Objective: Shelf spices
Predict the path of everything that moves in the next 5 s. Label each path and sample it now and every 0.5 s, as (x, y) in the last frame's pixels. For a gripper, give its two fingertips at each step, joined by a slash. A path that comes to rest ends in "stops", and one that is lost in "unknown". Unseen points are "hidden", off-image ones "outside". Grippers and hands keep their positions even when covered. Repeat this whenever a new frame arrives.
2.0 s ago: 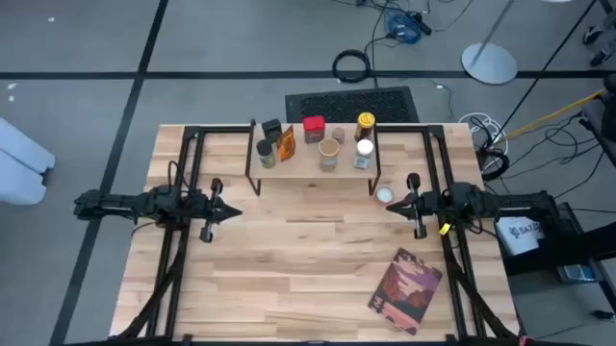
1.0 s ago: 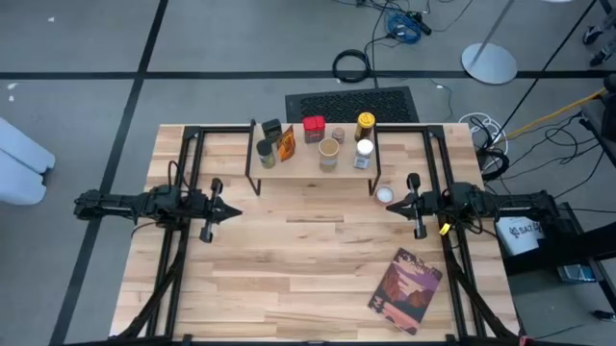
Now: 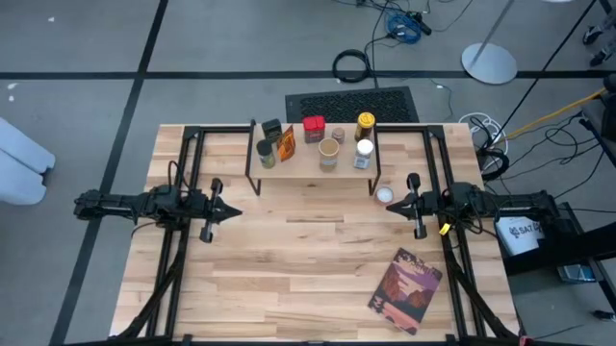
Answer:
robot's left gripper: (243, 215)/(243, 215) (243, 215)/(243, 215) (243, 215)/(243, 215) (243, 215)/(243, 215) (243, 215)/(243, 215) (243, 215)/(243, 215) (243, 215)/(243, 215) (243, 215)/(243, 215) (243, 214)/(243, 215) (241, 211)/(241, 211) (231, 199)/(231, 199)
robot's right gripper: (386, 207)/(386, 207) (386, 207)/(386, 207) (386, 207)/(386, 207) (386, 207)/(386, 207) (386, 207)/(386, 207) (386, 207)/(386, 207) (392, 197)/(392, 197) (428, 159)/(428, 159) (426, 132)/(426, 132) (418, 139)/(418, 139) (416, 141)/(416, 141)

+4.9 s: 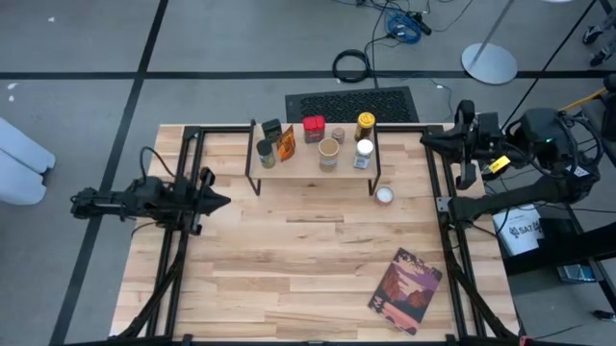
robot's left gripper: (233, 201)/(232, 202) (216, 175)/(216, 175) (233, 153)/(233, 154) (254, 158)/(254, 159) (254, 155)/(254, 158) (264, 158)/(264, 161) stops
robot's right gripper: (416, 140)/(416, 140) (413, 141)/(413, 141) (397, 148)/(397, 148) (397, 152)/(397, 152) (403, 148)/(403, 148) (394, 158)/(397, 153) (375, 160)/(386, 141) (375, 154)/(386, 131) (366, 164)/(375, 141) (362, 159)/(371, 137) (359, 161)/(367, 140)

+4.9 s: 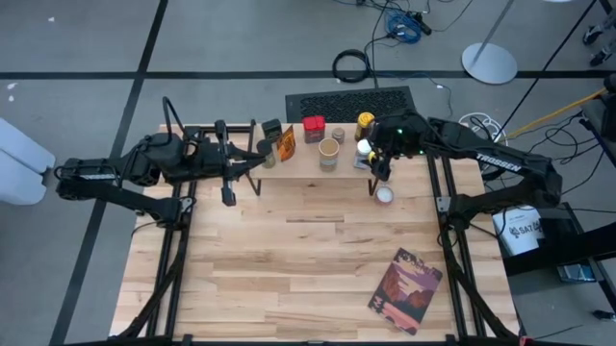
white-lidded spice jar: (363, 154) (363, 154) (363, 154) (365, 153) (371, 163) (375, 188) (381, 214) (384, 219) (385, 227) (382, 236) (378, 236)
robot's left gripper: (267, 156)/(267, 159) (267, 155)/(267, 159) (267, 156)/(267, 159) (267, 155)/(267, 159) (267, 155)/(267, 159) (266, 167)/(266, 170) (284, 195)/(283, 198) (300, 204)/(299, 207) (293, 201)/(292, 204) stops
robot's right gripper: (361, 161)/(369, 139) (356, 162)/(363, 142) (359, 158)/(363, 146) (360, 158)/(364, 147) (365, 159)/(367, 147) (378, 189)/(373, 175) (385, 219)/(375, 205) (387, 227)/(378, 213) (390, 235)/(383, 222) (382, 245)/(377, 233) (376, 239)/(371, 227)

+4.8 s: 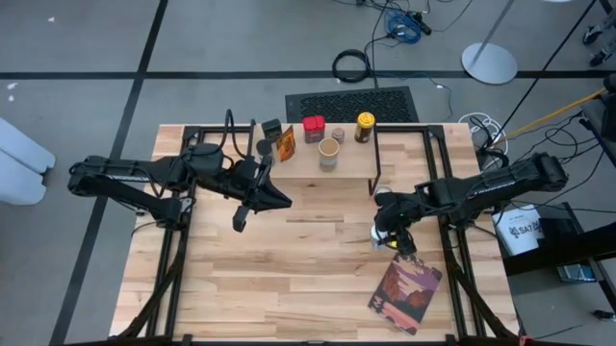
robot's left gripper: (292, 202)/(291, 205) (292, 202)/(291, 205) (292, 202)/(291, 205) (292, 202)/(291, 205) (292, 202)/(291, 205) (292, 202)/(291, 205) (292, 202)/(291, 205) (295, 208)/(293, 211) (298, 227)/(297, 230) (302, 236)/(301, 239) (301, 240)/(300, 243)
robot's right gripper: (378, 241)/(373, 229) (375, 240)/(370, 228) (374, 242)/(369, 229) (375, 241)/(369, 228) (378, 241)/(372, 229) (380, 242)/(373, 228) (378, 239)/(372, 224) (377, 239)/(374, 223) (389, 246)/(393, 230) (381, 240)/(391, 219) (378, 237)/(390, 218)

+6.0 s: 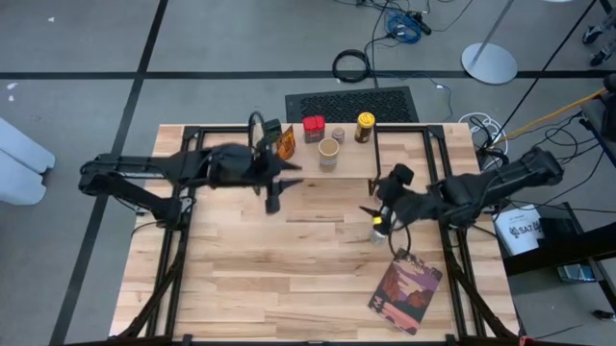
large tan-lidded spice jar: (328, 155) (328, 155) (328, 155) (328, 155) (328, 155) (327, 155) (326, 157) (328, 158) (334, 176) (347, 199) (355, 219)
robot's left gripper: (303, 167)/(305, 178) (313, 157)/(315, 176) (315, 141)/(322, 168) (316, 142)/(324, 168) (317, 141)/(324, 167) (309, 141)/(316, 169) (309, 145)/(315, 173) (307, 143)/(313, 172) (305, 155)/(305, 184) (309, 174)/(306, 201) (314, 186)/(309, 213)
robot's right gripper: (360, 204)/(370, 181) (360, 183)/(368, 158) (364, 169)/(373, 145) (362, 172)/(370, 148) (335, 160)/(344, 137) (321, 160)/(327, 138) (320, 160)/(325, 144) (322, 160)/(326, 144) (334, 182)/(328, 164) (354, 203)/(338, 187) (361, 226)/(342, 213)

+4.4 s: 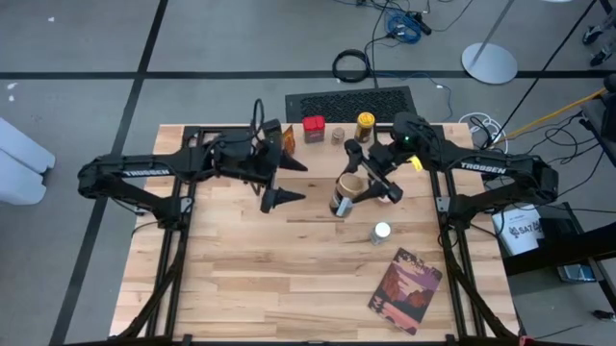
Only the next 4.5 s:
large tan-lidded spice jar: (346, 195) (353, 214) (363, 236) (364, 238) (356, 238) (345, 238) (333, 238) (321, 229) (323, 239) (320, 250)
robot's left gripper: (308, 170)/(306, 197) (314, 184)/(309, 211) (314, 188)/(308, 216) (315, 188)/(308, 216) (313, 200)/(306, 228) (308, 213)/(303, 242) (303, 213)/(297, 242) (293, 202)/(292, 232) (287, 205)/(286, 235) (287, 206)/(286, 237)
robot's right gripper: (351, 199)/(337, 183) (359, 220)/(342, 205) (372, 241)/(351, 230) (374, 242)/(352, 231) (369, 241)/(348, 230) (356, 242)/(337, 230) (337, 242)/(321, 230) (324, 235)/(311, 220) (323, 248)/(313, 231) (318, 261)/(311, 245)

